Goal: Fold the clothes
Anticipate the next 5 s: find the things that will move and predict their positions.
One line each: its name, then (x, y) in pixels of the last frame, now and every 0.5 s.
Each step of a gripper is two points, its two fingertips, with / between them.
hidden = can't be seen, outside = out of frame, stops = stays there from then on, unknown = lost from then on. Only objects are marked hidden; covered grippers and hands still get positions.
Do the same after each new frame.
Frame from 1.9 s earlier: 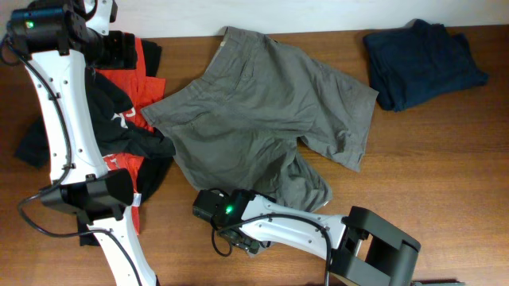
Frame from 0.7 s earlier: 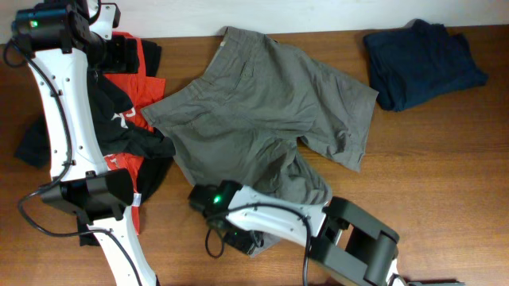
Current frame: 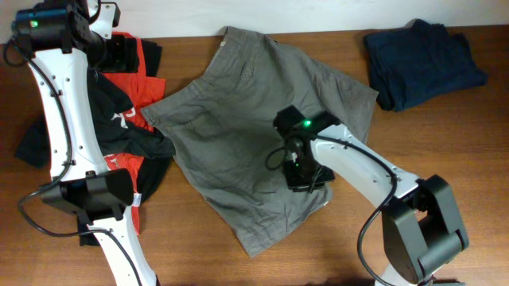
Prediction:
grey shorts: (261, 130) (262, 129) (270, 129) (281, 129) (292, 129) (296, 129) (296, 129) (296, 129) (295, 130) (290, 127) (289, 126)
robot's left gripper: (103, 64)/(138, 63) (102, 63)/(138, 62) (116, 64)/(151, 65) (144, 81)/(176, 86) (129, 65)/(166, 72) (154, 104)/(185, 111) (186, 120)/(208, 132) (183, 142)/(198, 149) (186, 153)/(186, 153) (187, 117)/(187, 117) (189, 114)/(189, 114)
robot's right gripper: (303, 190)/(307, 189) (301, 205)/(307, 204) (344, 174)/(353, 177) (379, 158)/(388, 162) (392, 171)/(413, 179) (378, 193)/(400, 203) (367, 205)/(388, 215) (365, 202)/(385, 213) (354, 200)/(372, 209) (322, 216)/(343, 222) (321, 228)/(341, 237)

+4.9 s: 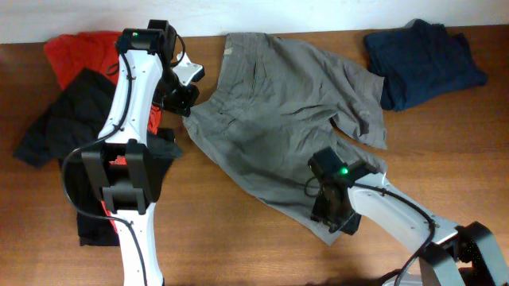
grey shorts: (289, 126) (289, 126) (291, 114) (280, 127) (266, 125) (264, 120) (263, 115) stops
robot's left gripper: (188, 114)/(188, 114) (188, 115)/(188, 115) (168, 86)/(168, 86) (154, 83)/(154, 83) (162, 70)/(162, 70) (174, 49)/(174, 49) (154, 74)/(165, 73) (145, 83)/(174, 83) (160, 90)/(186, 94) (183, 114)/(183, 114) (173, 103)/(183, 105)
robot's right gripper: (321, 221)/(341, 229) (324, 232)/(324, 232) (366, 188)/(366, 189) (385, 196)/(385, 196) (361, 123)/(362, 123) (351, 110)/(352, 110) (334, 108)/(360, 111) (340, 106)/(366, 111) (331, 115)/(356, 119) stops

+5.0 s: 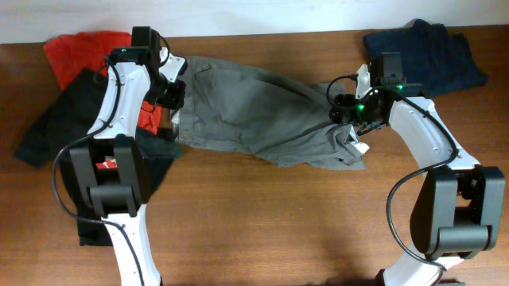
grey shorts: (262, 114) (264, 115) (265, 116) (266, 117) (266, 117) (266, 118) (267, 119) (268, 119) (282, 127) (289, 128) (290, 127)
robot's left gripper: (173, 103)/(183, 105) (183, 116)/(187, 117) (180, 124)/(192, 126) (175, 98)/(191, 100) (197, 104)/(208, 106) (198, 120)/(201, 120) (199, 120)/(201, 120) (199, 120)/(200, 120) (220, 123)/(220, 123) (211, 106)/(211, 106) (200, 101)/(200, 101)
robot's right gripper: (331, 114)/(356, 118) (331, 114)/(356, 118) (331, 117)/(356, 122) (336, 128)/(363, 135) (341, 126)/(366, 136) (338, 125)/(359, 136) (337, 122)/(353, 125) (345, 125)/(345, 125) (367, 131)/(367, 132) (369, 128)/(369, 128) (386, 140)/(398, 146)

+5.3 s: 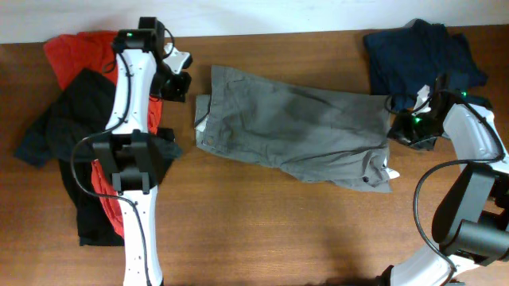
grey shorts: (291, 128) (291, 128) (291, 128) (298, 129) (280, 125) (261, 120) (259, 119) (273, 120) (286, 121) (298, 125) (301, 124)
robot's left gripper: (185, 100)/(185, 100) (186, 99)/(191, 99) (195, 107)/(207, 106) (221, 104)/(230, 104) (220, 103)/(220, 103) (188, 105)/(188, 105) (177, 98)/(178, 98) (188, 84)/(188, 84) (271, 78)/(272, 78) (320, 91)/(321, 91) (324, 96)/(332, 100)
robot's right gripper: (390, 135)/(394, 138) (374, 147)/(374, 147) (360, 147)/(360, 147) (360, 145)/(360, 145) (352, 138)/(353, 138) (328, 125)/(328, 125) (335, 130)/(335, 130) (331, 132)/(331, 132) (330, 132)/(331, 132) (330, 132)/(330, 132) (366, 113)/(367, 114)

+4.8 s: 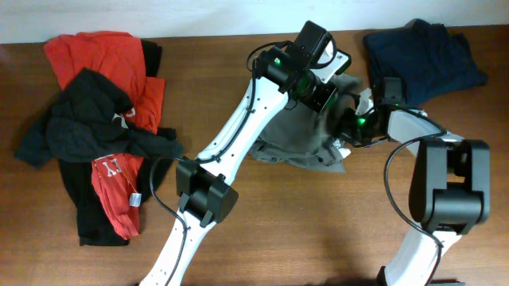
grey shorts: (302, 125) (299, 122) (297, 121) (296, 120) (304, 114) (345, 87) (385, 60) (414, 44) (425, 46) (429, 47) (428, 48)
robot's left gripper: (326, 96)/(332, 99) (297, 80)/(311, 86) (231, 63)/(248, 68) (223, 63)/(241, 68) (223, 63)/(241, 68) (222, 63)/(240, 68) (222, 62)/(240, 67) (218, 60)/(236, 66) (220, 47)/(238, 53) (221, 42)/(239, 48) (222, 43)/(241, 48)
robot's right gripper: (334, 131)/(334, 131) (381, 103)/(394, 111) (328, 118)/(355, 127) (319, 118)/(342, 122) (327, 121)/(328, 121) (344, 90)/(345, 91) (392, 20)/(392, 21) outside (445, 24)/(444, 25) (453, 56)/(462, 75) (434, 5)/(478, 1)

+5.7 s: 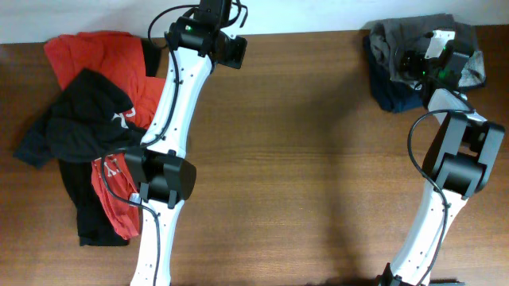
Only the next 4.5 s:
robot's left gripper: (222, 48)/(241, 54) (211, 47)/(247, 56) (211, 47)/(247, 57) (216, 48)/(252, 58) stops
robot's right gripper: (407, 51)/(440, 53) (441, 12)/(486, 14) (383, 10)/(424, 4) (340, 37)/(373, 19) (375, 63)/(428, 38) (349, 155)/(392, 135) (352, 176)/(395, 163) (355, 177)/(398, 167) stops

